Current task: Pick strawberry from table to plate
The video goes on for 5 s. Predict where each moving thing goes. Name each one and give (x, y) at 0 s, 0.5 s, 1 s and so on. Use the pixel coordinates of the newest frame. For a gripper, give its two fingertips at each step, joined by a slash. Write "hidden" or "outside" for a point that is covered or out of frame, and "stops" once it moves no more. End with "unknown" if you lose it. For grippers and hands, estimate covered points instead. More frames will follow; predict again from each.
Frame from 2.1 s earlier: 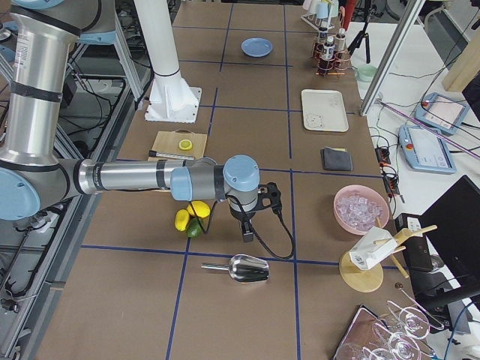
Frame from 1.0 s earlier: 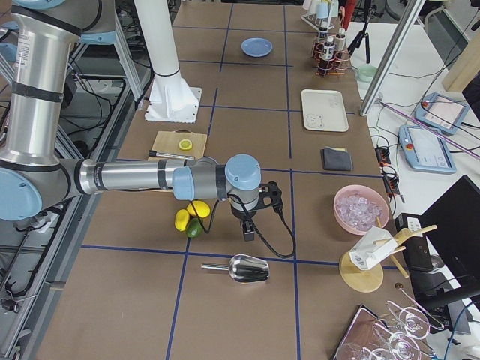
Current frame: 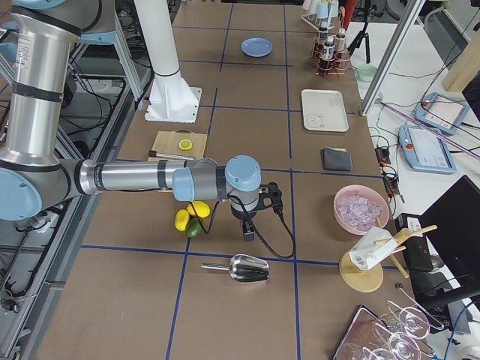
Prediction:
robot's left gripper: outside outside (267, 5)/(262, 8) (266, 23)/(261, 26) (269, 33)/(266, 38) (267, 39)/(263, 44) (265, 40)/(261, 45) (263, 42)/(260, 46) (262, 43)/(260, 46) stops

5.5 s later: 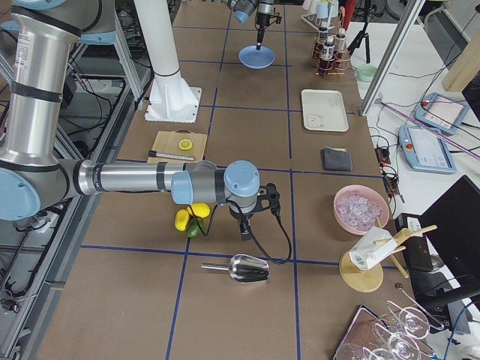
blue plate: (257, 57) (251, 80) (245, 103) stops
robot's left gripper: (257, 51)/(257, 51) (247, 79)/(247, 79) (244, 95)/(244, 96) (245, 97)/(245, 98) (245, 97)/(245, 97) (245, 96)/(246, 97) (246, 88)/(247, 90) stops
robot's right gripper: (240, 208)/(245, 233) (240, 208)/(245, 233) (240, 208)/(245, 233) (240, 207)/(245, 233) (240, 207)/(245, 233) (240, 207)/(245, 232) (239, 199)/(243, 223) (243, 198)/(245, 219) stops

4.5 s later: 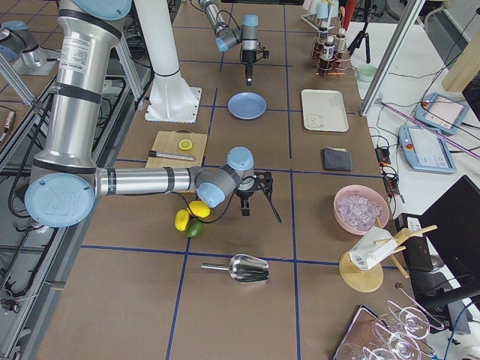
robot's left gripper: (247, 86)/(248, 87) (247, 85)/(248, 87) (248, 85)/(249, 87) (248, 85)/(249, 87) (247, 84)/(248, 86) (247, 84)/(248, 85) (247, 83)/(248, 84) (251, 76)/(253, 77) (255, 57)/(256, 57) stops
robot's right gripper: (246, 194)/(247, 213) (246, 197)/(246, 216) (247, 198)/(248, 215) (247, 202)/(248, 214) (249, 197)/(249, 204) (254, 169)/(254, 175) (259, 130)/(258, 136) (256, 102)/(254, 107) (251, 99)/(249, 103) (248, 103)/(246, 108) (249, 104)/(246, 108)

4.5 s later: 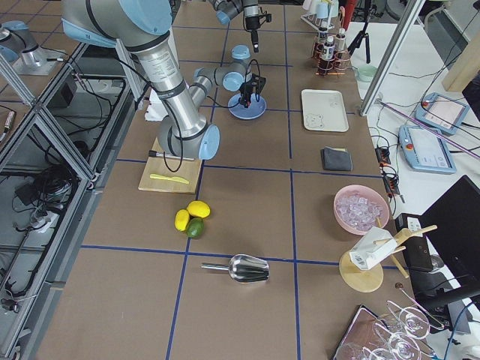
robot's left gripper: (255, 53)/(256, 54) (255, 53)/(256, 54) (255, 53)/(256, 54) (255, 54)/(256, 54) (255, 54)/(256, 55) (255, 54)/(256, 55) (255, 54)/(256, 55) (255, 54)/(256, 54) (255, 54)/(256, 54) (256, 52)/(256, 53) (257, 44)/(254, 47)
robot's right gripper: (248, 103)/(246, 108) (249, 104)/(246, 108) (249, 105)/(247, 109) (249, 106)/(247, 110) (250, 106)/(247, 110) (250, 106)/(248, 110) (250, 106)/(248, 110) (250, 106)/(247, 110) (252, 100)/(246, 112) (256, 97)/(250, 109) (254, 115)/(250, 130)

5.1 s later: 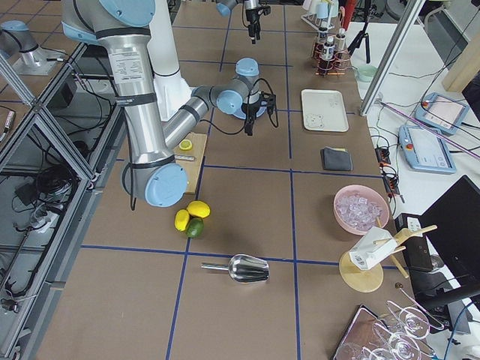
robot's left gripper: (258, 41)/(254, 45) (269, 19)/(263, 25) outside outside outside outside outside outside outside outside outside
robot's right gripper: (254, 121)/(250, 136) (257, 156)/(257, 174) (253, 197)/(256, 221) (247, 220)/(249, 246) (245, 222)/(248, 249) (250, 215)/(250, 241) (254, 209)/(254, 234) stops

